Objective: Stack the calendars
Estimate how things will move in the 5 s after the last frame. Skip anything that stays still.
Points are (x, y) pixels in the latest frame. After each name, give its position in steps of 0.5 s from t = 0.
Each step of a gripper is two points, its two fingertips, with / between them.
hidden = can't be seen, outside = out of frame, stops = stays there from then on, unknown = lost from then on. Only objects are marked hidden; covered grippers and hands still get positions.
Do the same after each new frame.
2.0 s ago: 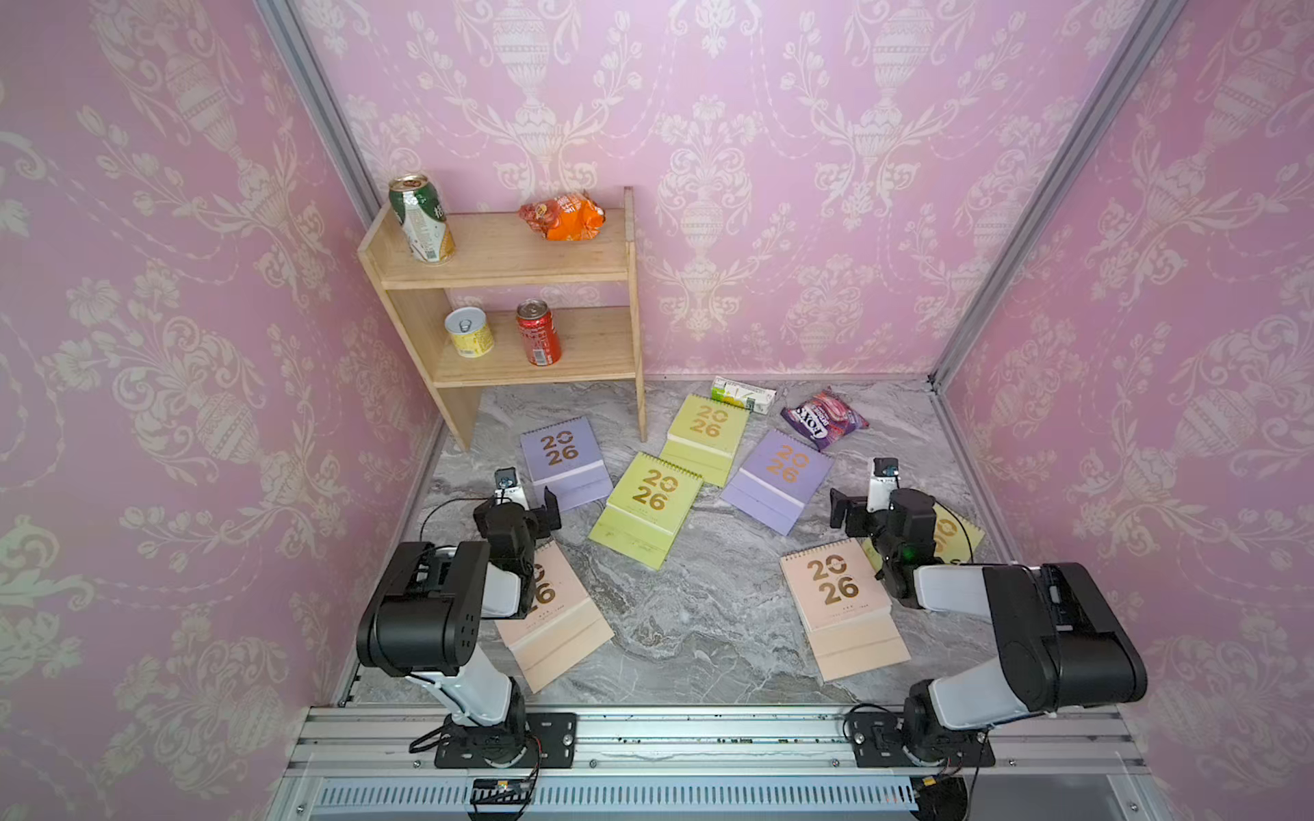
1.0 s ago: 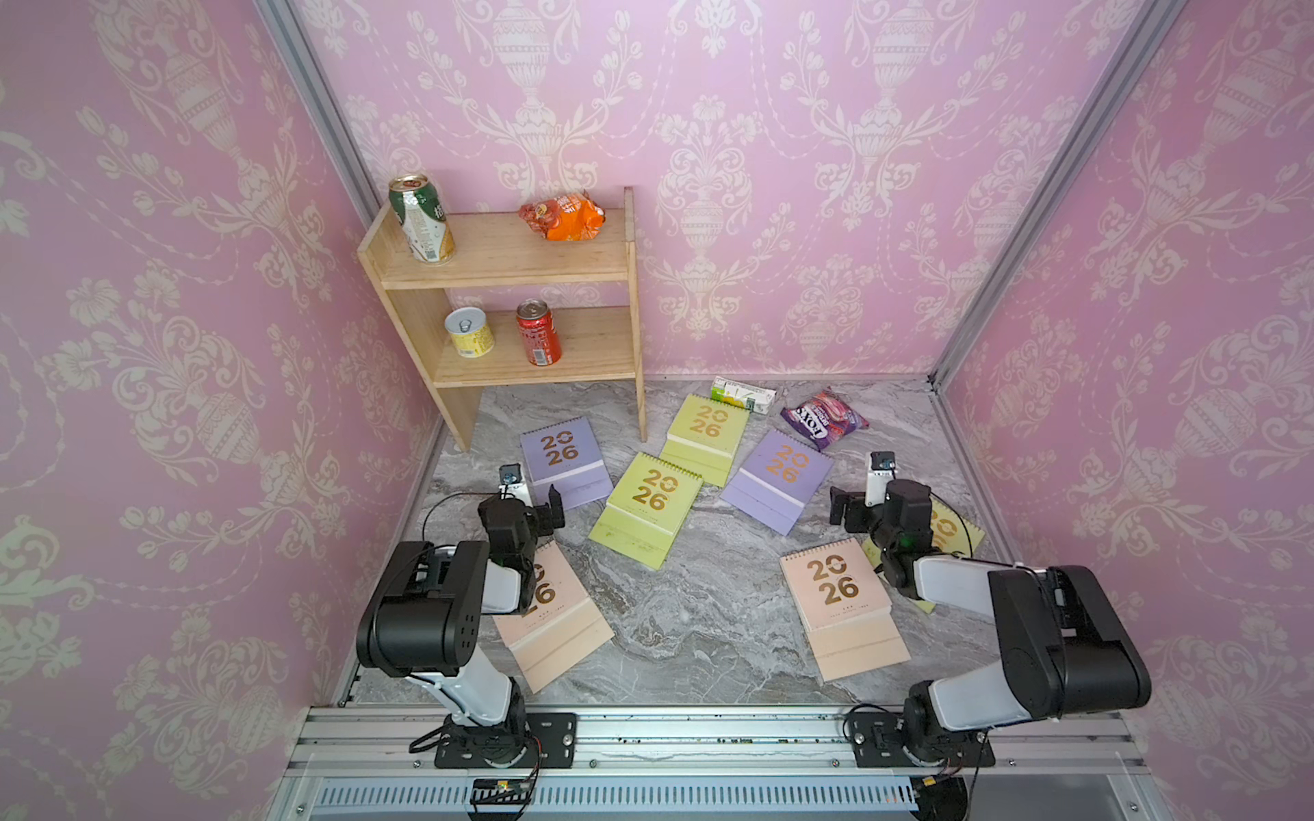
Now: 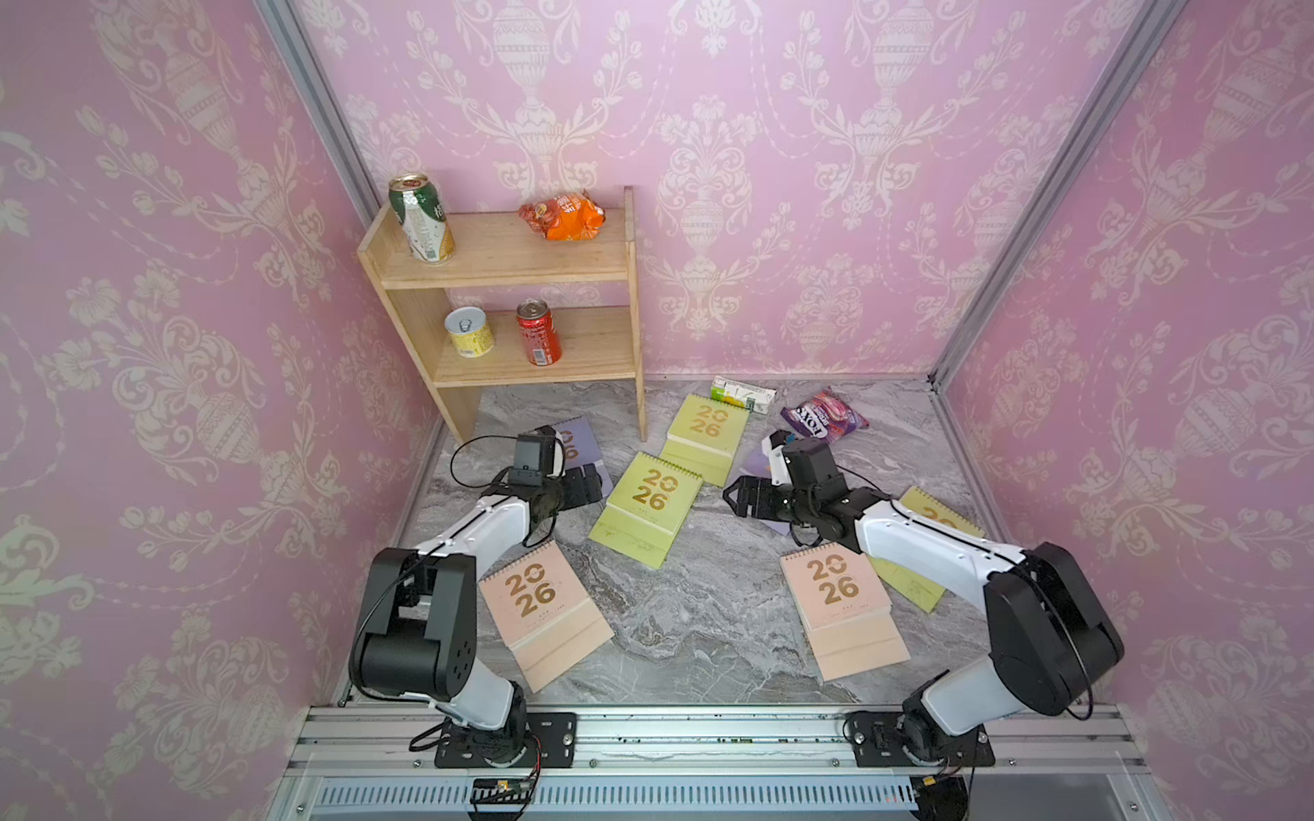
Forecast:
lime green 2026 calendar: (647, 509) (647, 509) (647, 509) (655, 513) (665, 513) stops
robot's left gripper: (558, 493)/(600, 481) (578, 508)/(616, 495) (598, 507)/(633, 494) (617, 514)/(650, 503) (617, 525)/(654, 514) (620, 509)/(655, 497) (627, 497)/(658, 484) (631, 497)/(658, 485) (641, 488)/(663, 478) (647, 493)/(655, 489) (649, 490)/(653, 489)
robot's right gripper: (725, 493)/(761, 498) (697, 518)/(730, 527) (688, 509)/(720, 518) (686, 508)/(718, 516) (691, 503)/(721, 512) (686, 500)/(713, 507) (680, 495)/(706, 502) (679, 495)/(704, 501) (679, 494)/(703, 501) (679, 495)/(703, 502) (700, 506)/(725, 513)

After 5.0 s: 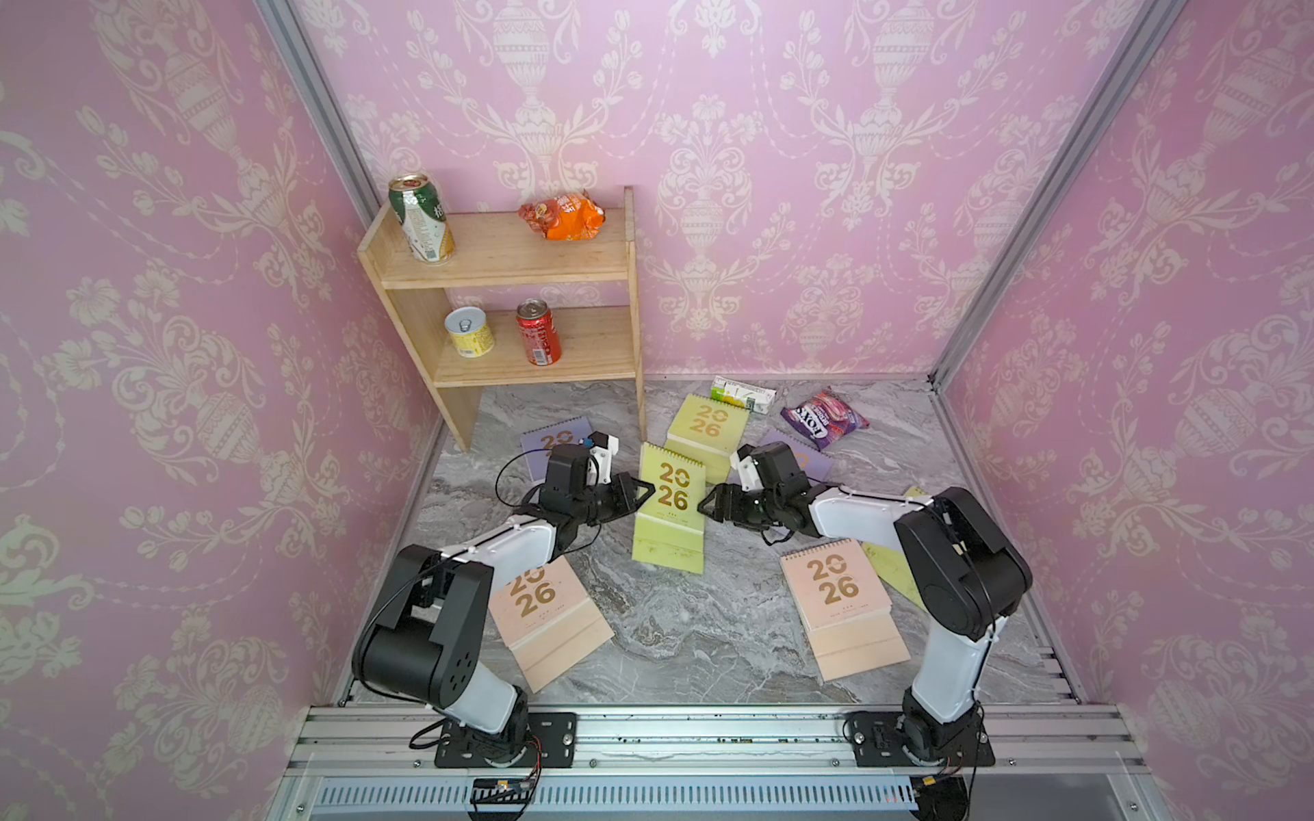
lime green 2026 calendar: (671, 509) (678, 507) (685, 506) (685, 506) (695, 518) (705, 562) (698, 585) stops
robot's left gripper: (649, 490)/(653, 489) (657, 494)/(660, 493) (662, 487)/(664, 487) (659, 485)/(663, 484) (652, 492)/(672, 490) (601, 489)/(640, 487) (589, 499)/(631, 496) (585, 502)/(628, 498) (583, 504)/(627, 500) (565, 507)/(610, 499) (522, 541)/(566, 514)
robot's right gripper: (700, 506)/(724, 513) (714, 494)/(732, 498) (708, 499)/(720, 500) (702, 501)/(703, 500) (705, 509)/(706, 509) (716, 562)/(718, 562) (707, 578)/(710, 579) (706, 577)/(712, 578) (712, 576)/(726, 579) (713, 567)/(744, 569) (693, 553)/(735, 543)

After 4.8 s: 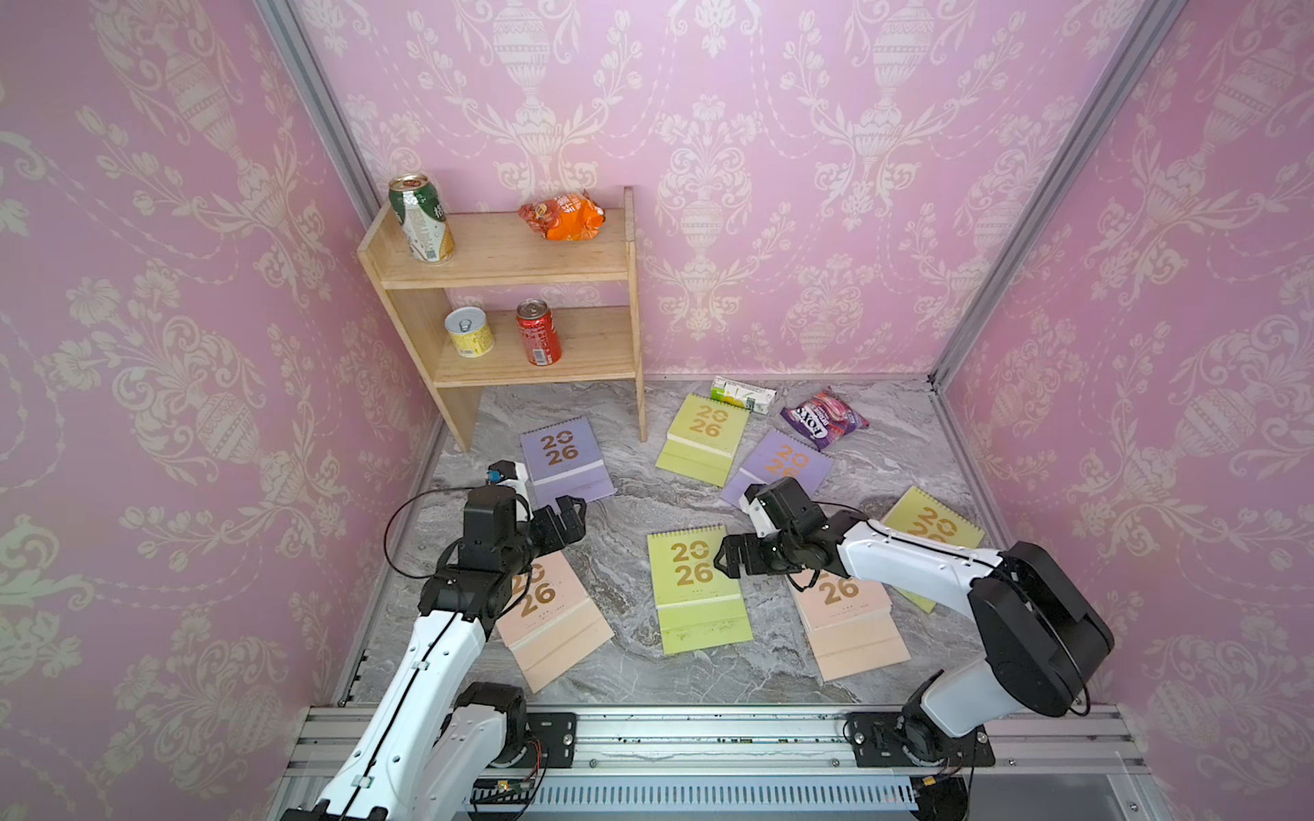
peach 2026 calendar: (546, 614) (546, 614) (546, 614) (548, 613) (555, 607) (565, 598) (571, 595) (576, 595) stops
robot's left gripper: (538, 521)/(584, 504) (505, 587)/(546, 549) (490, 628)/(531, 583) (493, 639)/(534, 593) (503, 605)/(539, 562) (516, 586)/(549, 545) (523, 579)/(555, 538) (526, 582)/(557, 542) (532, 580)/(561, 541) stops
robot's right gripper: (715, 563)/(758, 560) (667, 562)/(709, 549) (656, 569)/(697, 554) (655, 570)/(696, 555) (645, 562)/(685, 548) (613, 565)/(648, 553) (596, 578)/(628, 568) (590, 577)/(622, 568) (589, 572)/(619, 567) (594, 567)/(620, 564) (592, 557)/(614, 555)

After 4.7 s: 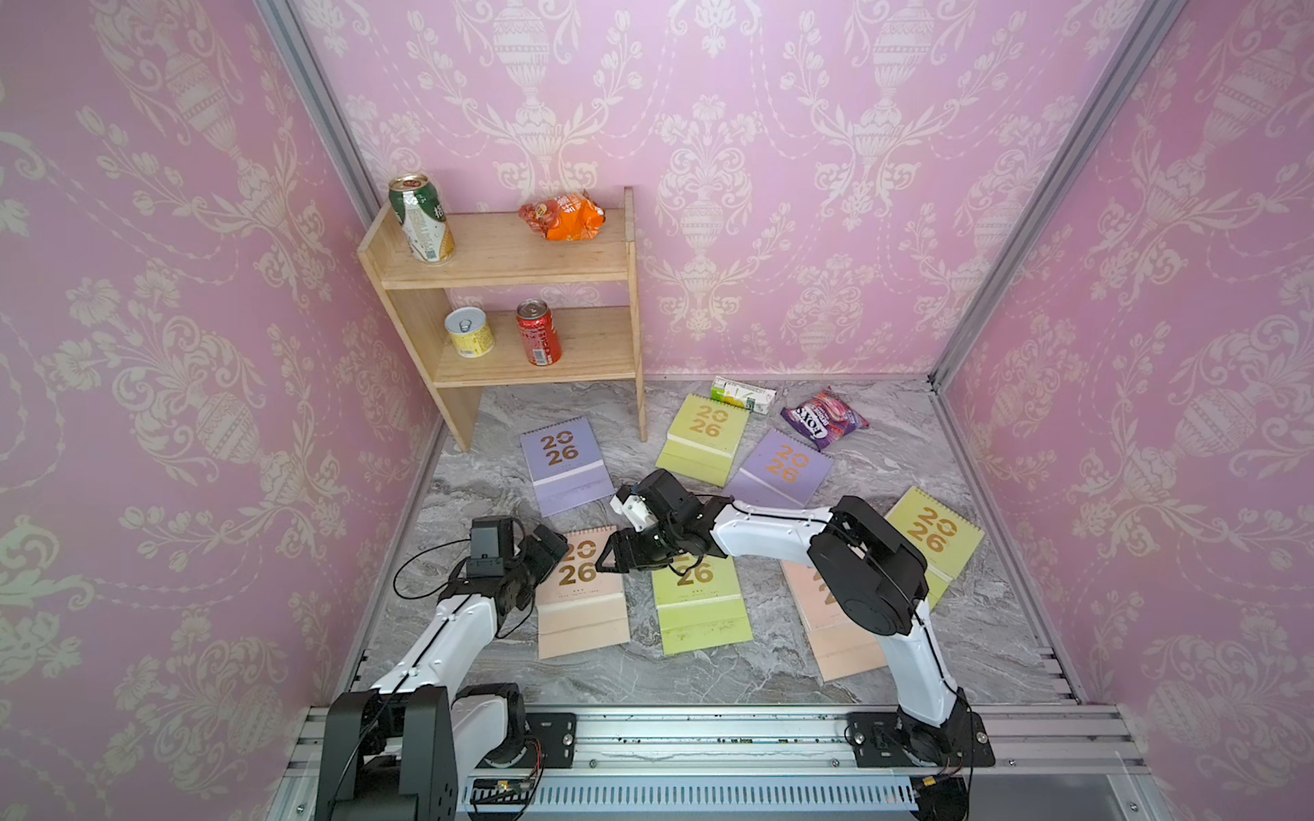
peach 2026 calendar: (581, 591) (582, 584) (583, 577) (607, 556) (631, 534) (655, 513) stops
robot's left gripper: (537, 578)/(565, 540) (539, 574)/(567, 537) (543, 569)/(570, 532) (548, 553)/(574, 522) (570, 510)/(591, 492) (599, 495)/(616, 487) (631, 498)/(640, 495) (635, 495)/(639, 495) stops
robot's right gripper: (597, 566)/(621, 564) (593, 556)/(613, 554) (599, 557)/(607, 557) (605, 540)/(608, 540) (667, 499)/(669, 500) (679, 499)/(680, 499) (678, 501)/(679, 501) (683, 499)/(684, 499) (684, 500)/(687, 500) (704, 486)/(710, 486) (713, 488)/(719, 488)

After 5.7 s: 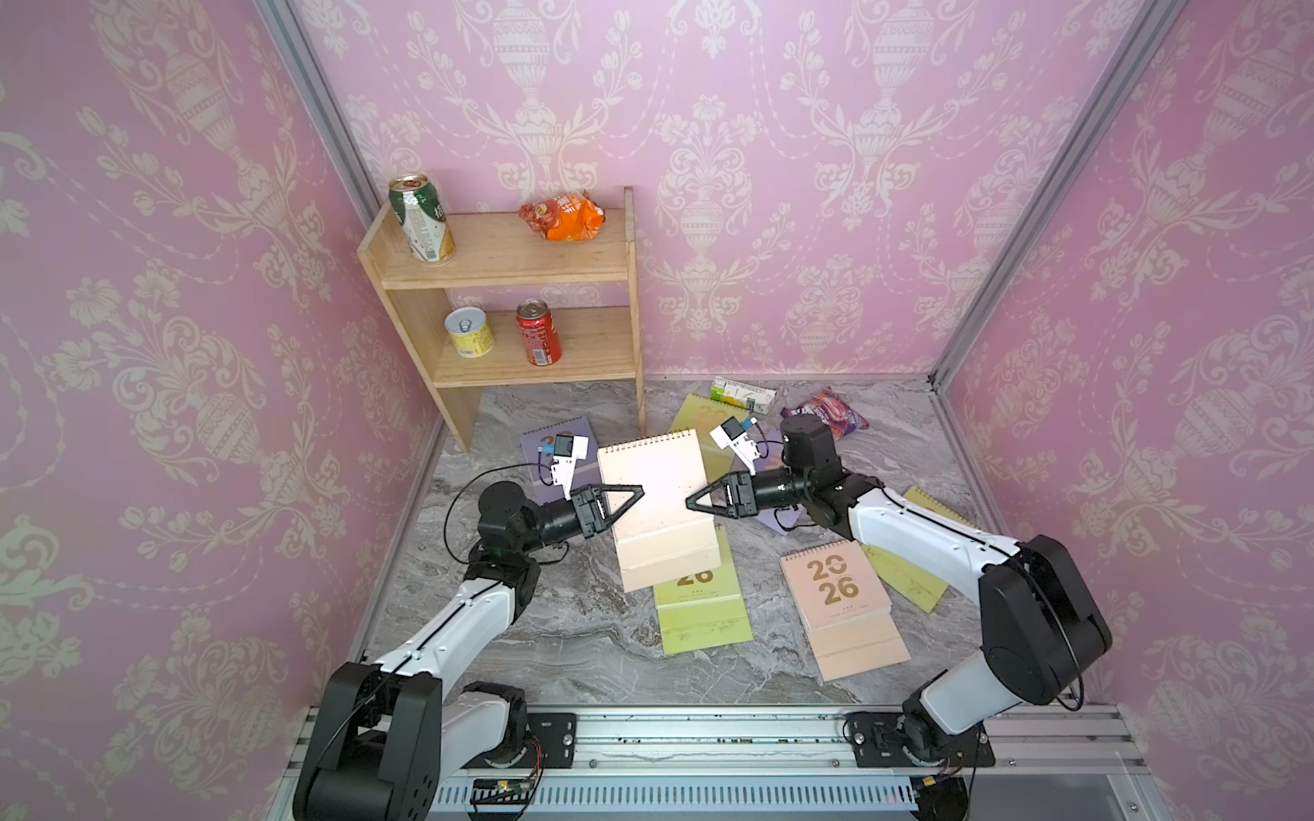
peach 2026 calendar: (659, 509) (668, 512) (680, 513) (704, 552) (700, 571) (698, 577) stops
robot's left gripper: (642, 490)/(643, 490) (643, 490)/(644, 490) (637, 497)/(650, 497) (605, 493)/(637, 490) stops
robot's right gripper: (687, 502)/(692, 501) (681, 498)/(681, 498) (697, 501)/(699, 501) (719, 540)/(721, 541) (714, 556)/(716, 557) (711, 562)/(714, 563) (712, 563)/(714, 564) (715, 565)/(723, 567) (722, 564)/(736, 566) stops

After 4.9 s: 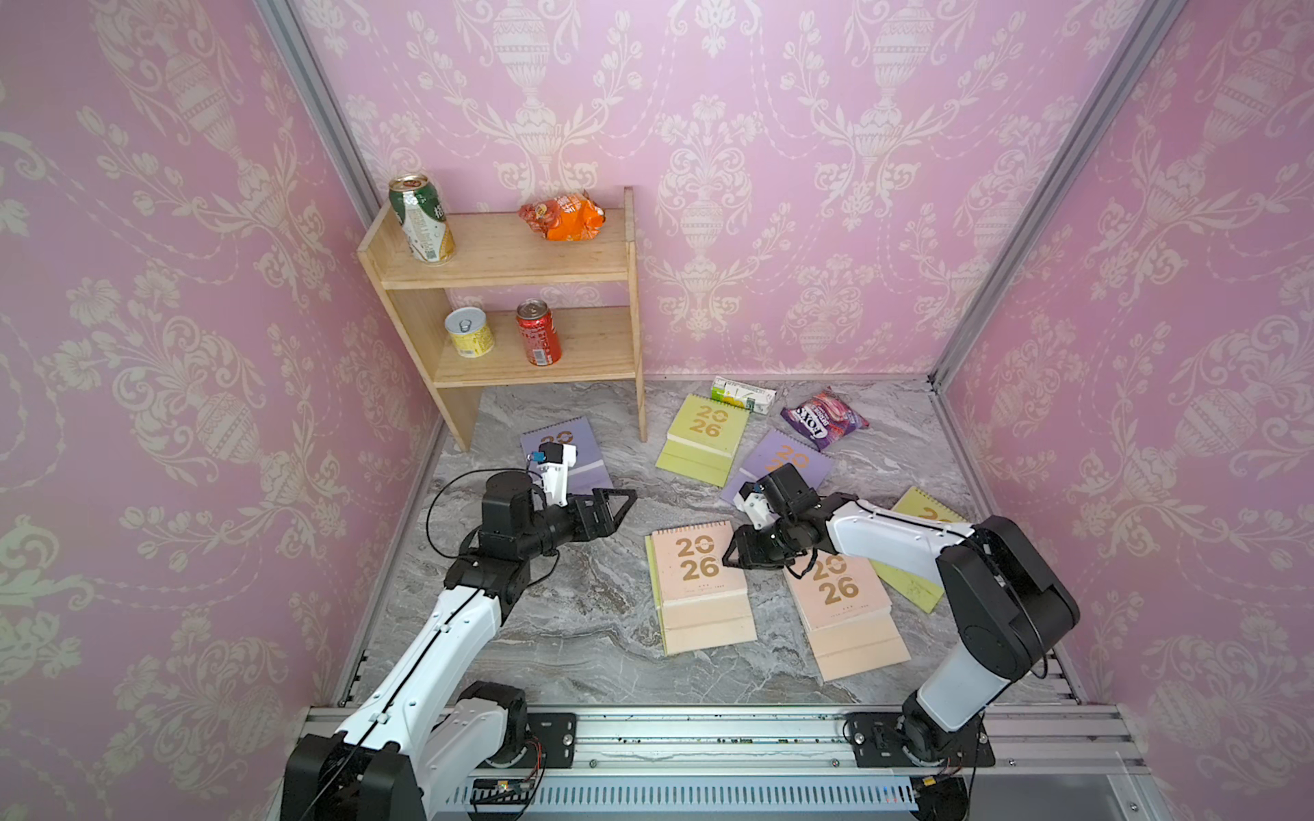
robot's left gripper: (602, 499)/(635, 495) (602, 505)/(636, 499) (621, 532)/(656, 524) (631, 552)/(669, 543) (638, 548)/(675, 539) (644, 543)/(680, 533) (644, 543)/(680, 532) (645, 543)/(681, 532) (621, 513)/(661, 505) (531, 485)/(573, 463) (516, 481)/(555, 455)
robot's right gripper: (724, 561)/(739, 562) (720, 555)/(736, 555) (719, 552)/(735, 552) (718, 549)/(735, 550) (717, 546)/(733, 545) (716, 546)/(733, 545) (715, 544)/(731, 543) (713, 542)/(729, 541) (707, 528)/(738, 525) (655, 481)/(686, 473) (614, 475)/(642, 467)

